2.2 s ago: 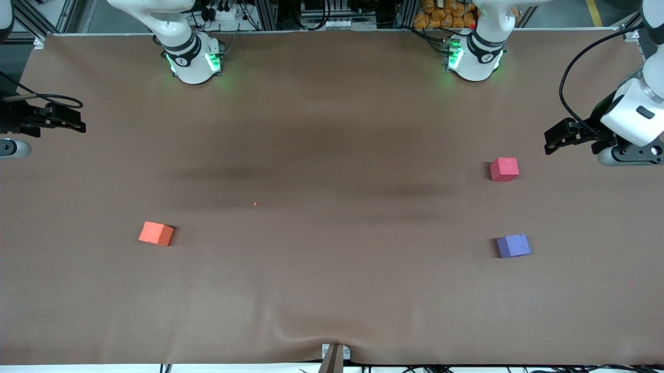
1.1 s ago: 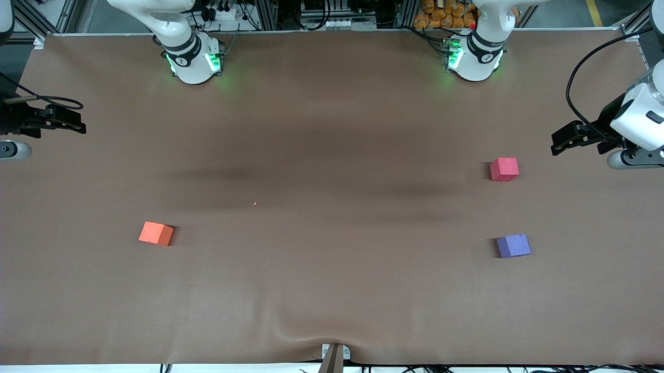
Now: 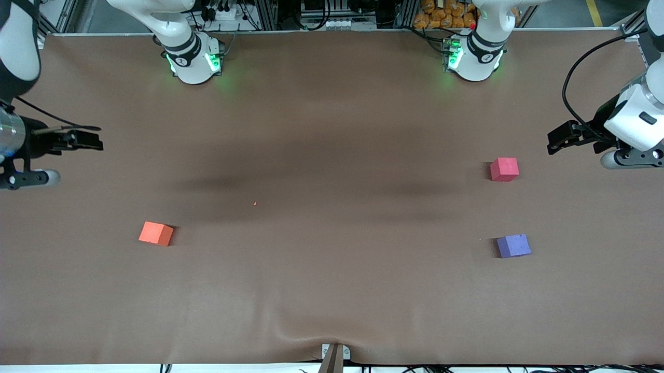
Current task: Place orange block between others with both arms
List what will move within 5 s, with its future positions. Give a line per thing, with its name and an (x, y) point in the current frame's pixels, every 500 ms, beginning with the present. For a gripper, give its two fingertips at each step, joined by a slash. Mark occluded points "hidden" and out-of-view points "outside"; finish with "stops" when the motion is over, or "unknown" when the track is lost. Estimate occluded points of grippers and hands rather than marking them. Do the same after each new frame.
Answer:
robot's right gripper: (63, 151)/(101, 147) (82, 168)/(117, 163) (94, 193)/(127, 189) (107, 222)/(136, 222) (115, 235)/(141, 240) (122, 239)/(147, 245) (129, 238)/(153, 245) (134, 237)/(158, 243) (137, 236)/(161, 242) (141, 235)/(165, 241) (147, 236)/(164, 240)

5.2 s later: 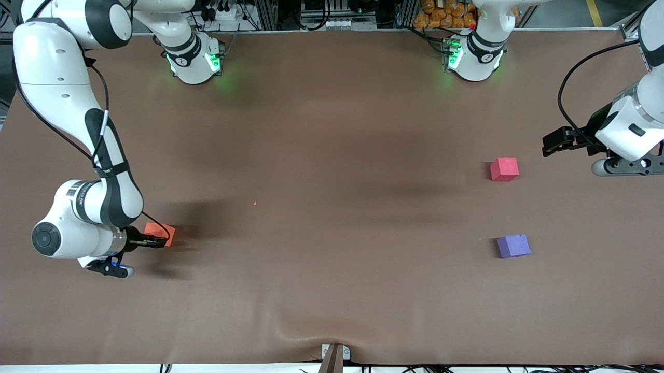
orange block: (160, 234) (173, 234) (237, 220) (292, 210) (328, 195) (339, 191) stops
robot's left gripper: (545, 153)/(586, 152) (549, 151)/(591, 150) (548, 151)/(590, 149) (546, 151)/(588, 149) (537, 153)/(578, 152) (515, 163)/(554, 163) (472, 187)/(508, 188) (396, 200)/(428, 202) (344, 202)/(373, 204) (325, 192)/(352, 196) (326, 191)/(353, 195)
robot's right gripper: (148, 237)/(164, 240) (163, 238)/(178, 240) (226, 225)/(242, 228) (284, 213)/(299, 213) (319, 199)/(334, 200) (327, 192)/(347, 195) (320, 200)/(345, 204) (293, 211)/(320, 216) (251, 228)/(281, 233) (187, 226)/(220, 229) (68, 200)/(108, 204)

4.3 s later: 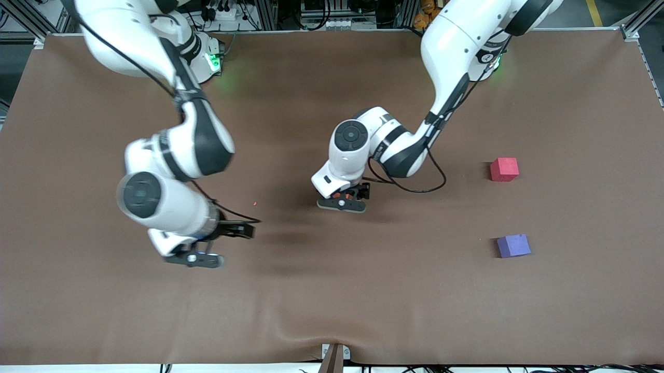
orange block: (338, 192) (338, 192) (340, 192) (371, 209) (425, 226) (467, 224) (497, 216) (510, 210) (508, 208) stops
robot's left gripper: (327, 195)/(355, 198) (326, 191)/(353, 195) (328, 192)/(346, 192) (352, 214)/(369, 210) (418, 231)/(435, 222) (458, 227)/(477, 219) (493, 219)/(511, 216) (501, 206)/(519, 205) (500, 206)/(517, 204) (496, 208)/(515, 206) (503, 214)/(533, 212)
robot's right gripper: (215, 231)/(247, 235) (111, 211)/(148, 215) (15, 185)/(56, 189) (15, 168)/(56, 170) (31, 171)/(72, 173) (34, 164)/(74, 166) (40, 152)/(80, 154) (47, 153)/(87, 154) (56, 152)/(96, 155) stops

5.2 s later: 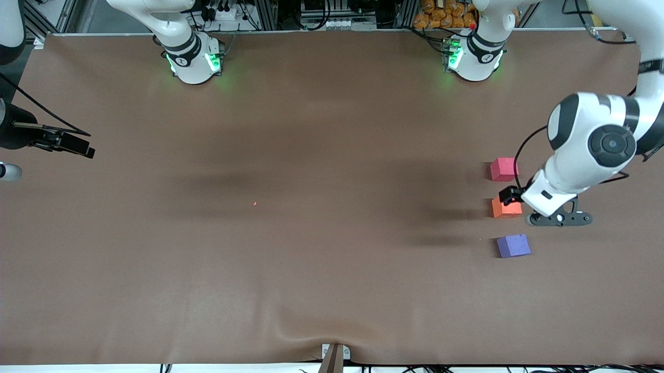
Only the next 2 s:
robot's left gripper: (506, 204)/(540, 203) (513, 184)/(551, 183) (520, 153)/(563, 154) (535, 126)/(580, 128) (539, 119)/(585, 121)

